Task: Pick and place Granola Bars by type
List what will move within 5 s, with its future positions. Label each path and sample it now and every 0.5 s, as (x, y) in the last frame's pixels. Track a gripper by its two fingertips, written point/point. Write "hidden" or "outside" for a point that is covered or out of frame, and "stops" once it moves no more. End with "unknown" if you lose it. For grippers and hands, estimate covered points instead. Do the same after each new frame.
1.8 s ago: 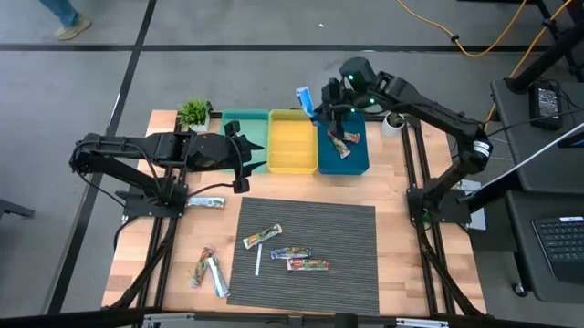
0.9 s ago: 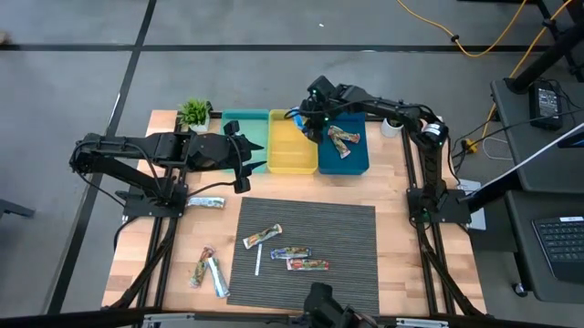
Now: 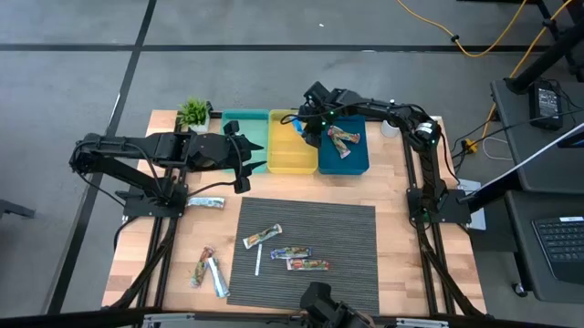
robot's right gripper: (303, 136)/(303, 134) (303, 137)/(304, 134) (305, 136)/(305, 133) (303, 136)/(304, 131) (300, 142)/(301, 136) (305, 160)/(304, 153) (309, 171)/(308, 163) (313, 195)/(311, 186) (316, 243)/(312, 233) (303, 249)/(300, 240) (300, 250)/(298, 241)

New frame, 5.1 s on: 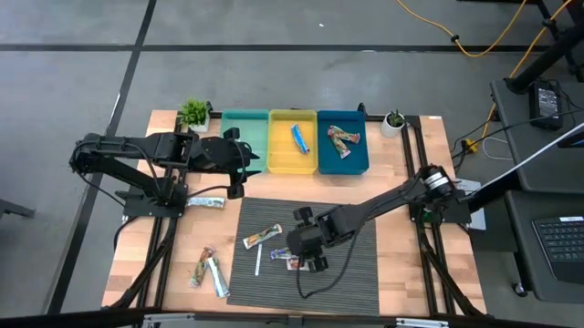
dark blue granola bar: (291, 253) (291, 253) (291, 253) (291, 253) (291, 253) (291, 253) (291, 253) (291, 246) (300, 226) (309, 206) (310, 176)
robot's right gripper: (300, 250)/(298, 241) (298, 258)/(294, 242) (296, 260)/(292, 244) (294, 261)/(290, 245) (293, 261)/(289, 245) (292, 260)/(289, 245) (291, 256)/(289, 248) (290, 253)/(289, 247) (297, 247)/(296, 241) (311, 214)/(311, 208) (314, 183)/(315, 176)

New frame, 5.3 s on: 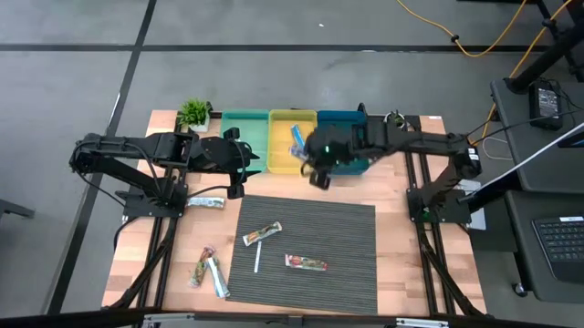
dark blue granola bar: (308, 157) (300, 127) (295, 121) (291, 128) (287, 136) (287, 140) (287, 144) stops
robot's right gripper: (309, 164)/(310, 158) (306, 124)/(309, 119) (290, 126)/(292, 121) (287, 134)/(289, 130) (284, 140)/(286, 136) (284, 141)/(285, 137) (284, 142)/(286, 137) (287, 146)/(291, 138) (307, 164)/(310, 155) (314, 175)/(315, 164) (336, 214)/(335, 201)

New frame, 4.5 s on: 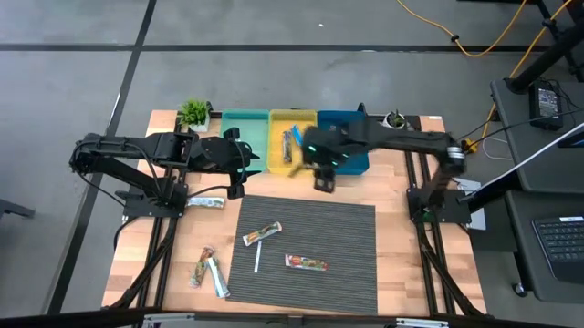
red and green granola bar: (307, 263) (307, 263) (307, 263) (307, 263) (307, 263) (307, 263) (307, 263) (307, 263) (306, 263) (306, 252) (310, 210)
robot's right gripper: (316, 176)/(318, 165) (336, 216)/(335, 203) (327, 256)/(322, 243) (315, 266)/(310, 254) (316, 270)/(311, 252) (313, 273)/(308, 254) (314, 274)/(310, 256) (313, 273)/(310, 255) (312, 269)/(310, 256) (308, 257)/(307, 255) (321, 214)/(320, 212)

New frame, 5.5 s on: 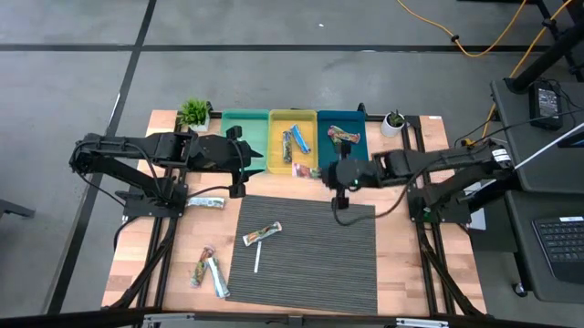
red and green granola bar: (313, 173) (330, 138) (336, 133) (337, 139) (336, 148) (335, 152) stops
robot's left gripper: (263, 157)/(264, 170) (265, 156)/(266, 169) (265, 156)/(266, 169) (265, 156)/(266, 169) (265, 156)/(266, 169) (265, 156)/(266, 169) (265, 156)/(266, 169) (265, 156)/(266, 169) (265, 156)/(267, 169) (259, 139)/(262, 151) (240, 155)/(244, 166)
robot's right gripper: (319, 178)/(319, 176) (335, 143)/(335, 141) (345, 130)/(346, 128) (344, 141)/(344, 140) (341, 148)/(341, 147) (339, 154)/(339, 152) (340, 157)/(342, 151) (334, 158)/(334, 149) (326, 164)/(326, 154) (347, 162)/(349, 152) (347, 168)/(346, 156)

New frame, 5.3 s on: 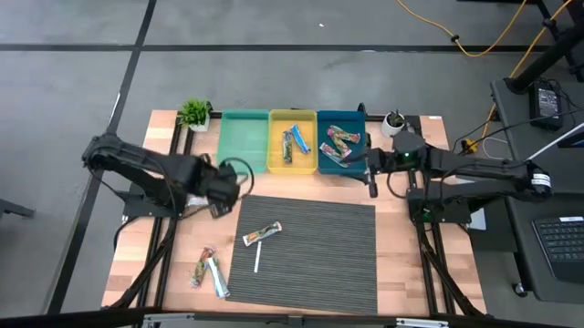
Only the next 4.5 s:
red and green granola bar: (202, 267) (202, 267) (202, 267) (202, 264) (202, 261) (202, 259) (227, 223) (253, 187) (271, 167) (273, 168)
robot's left gripper: (219, 184)/(222, 193) (203, 225)/(208, 232) (195, 247)/(204, 258) (197, 266)/(206, 276) (197, 265)/(199, 268) (207, 239)/(208, 240) (237, 197)/(238, 197) (256, 162)/(256, 163) (274, 158)/(274, 159) (276, 161)/(276, 162)
robot's right gripper: (340, 174)/(339, 163) (337, 179)/(336, 168) (336, 180)/(334, 168) (335, 179)/(334, 167) (336, 179)/(334, 167) (336, 180)/(334, 168) (332, 177)/(330, 165) (324, 178)/(320, 165) (300, 175)/(294, 152) (282, 168)/(275, 146)

